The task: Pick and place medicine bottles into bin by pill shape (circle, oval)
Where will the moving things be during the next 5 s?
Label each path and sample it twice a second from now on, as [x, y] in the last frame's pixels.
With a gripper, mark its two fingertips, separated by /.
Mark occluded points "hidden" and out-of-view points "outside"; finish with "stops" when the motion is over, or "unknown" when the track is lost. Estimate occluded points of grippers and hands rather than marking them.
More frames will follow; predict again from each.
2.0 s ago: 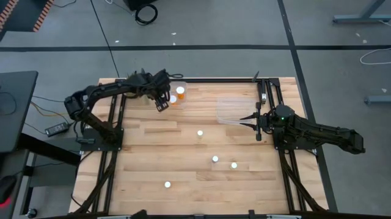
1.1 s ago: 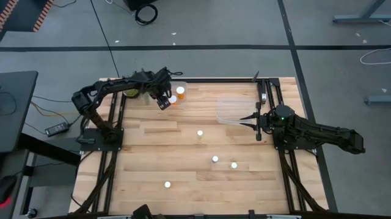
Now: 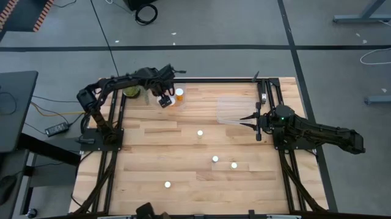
robot's left gripper: [161, 92]/[166, 101] [173, 99]/[175, 109] [179, 122]/[180, 132] [165, 153]/[165, 165] [163, 172]/[163, 182] [167, 179]/[166, 190] [169, 181]/[168, 190] [170, 181]/[170, 185] [181, 162]/[180, 167] [188, 147]/[188, 151] [205, 142]/[205, 146]

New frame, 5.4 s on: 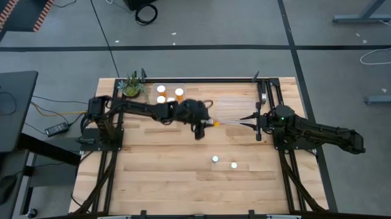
small orange bottle with white cap: [214, 122] [223, 104] [229, 104] [228, 109] [232, 104] [232, 106] [229, 112] [227, 113] [227, 113] hidden [227, 113]
robot's left gripper: [214, 121]/[214, 125] [221, 101]/[222, 106] [231, 101]/[231, 105] [228, 108]/[229, 112] [234, 102]/[234, 106] [237, 105]/[237, 108] [228, 110]/[229, 114] [228, 109]/[229, 115] [230, 103]/[230, 112] [219, 131]/[216, 139] [203, 132]/[201, 139]

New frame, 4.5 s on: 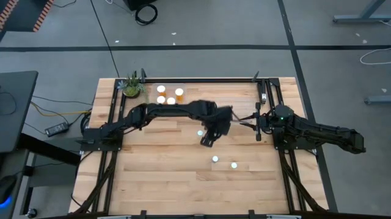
small pale bottle with white cap: [200, 134] hidden hidden hidden hidden hidden hidden hidden [231, 102] [232, 104] [234, 104]
robot's left gripper: [219, 131]/[216, 139] [203, 132]/[201, 139] [192, 132]/[191, 140] [199, 131]/[198, 140] [199, 133]/[199, 138] [202, 132]/[202, 136] [217, 121]/[217, 126] [226, 107]/[227, 112] [230, 98]/[231, 102] stops

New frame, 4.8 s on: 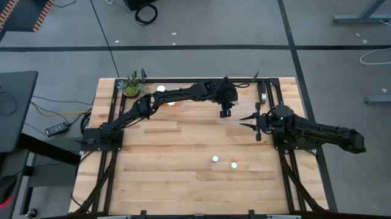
small orange bottle with white cap: hidden hidden [227, 113] [226, 114] [226, 114] [223, 114] [220, 114] [218, 114] [218, 114] [218, 114] hidden
clear plastic bin: [234, 111] [234, 111] [234, 111] [233, 111] [232, 111] [229, 112] [226, 112] stops
robot's left gripper: [234, 100]/[235, 104] [227, 103]/[227, 107] [224, 105]/[225, 109] [224, 106]/[225, 110] [224, 106]/[225, 110] [221, 107]/[221, 111] [217, 106]/[217, 110] [215, 107]/[214, 111] [215, 107]/[214, 112] [215, 105]/[214, 111] [216, 99]/[216, 107]

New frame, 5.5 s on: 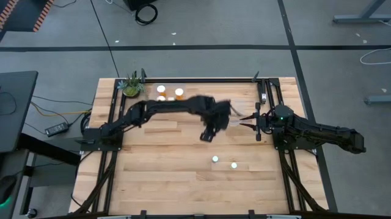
robot's left gripper: [219, 128]/[216, 136] [210, 146]/[207, 154] [215, 151]/[212, 161] [217, 154]/[214, 165] [217, 155]/[214, 165] [217, 157]/[215, 162] [220, 142]/[219, 147] [219, 116]/[219, 120] [216, 111]/[217, 115] [213, 112]/[214, 116] [212, 111]/[213, 115]

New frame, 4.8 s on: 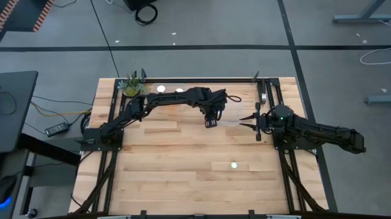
robot's left gripper: [213, 112]/[213, 116] [212, 111]/[213, 115] [212, 111]/[213, 116] [212, 110]/[213, 116] [216, 106]/[216, 112] [203, 100]/[204, 104] [185, 112]/[186, 115] [172, 117]/[172, 119] [162, 125]/[162, 127] [151, 129]/[151, 130] [149, 138]/[148, 138]

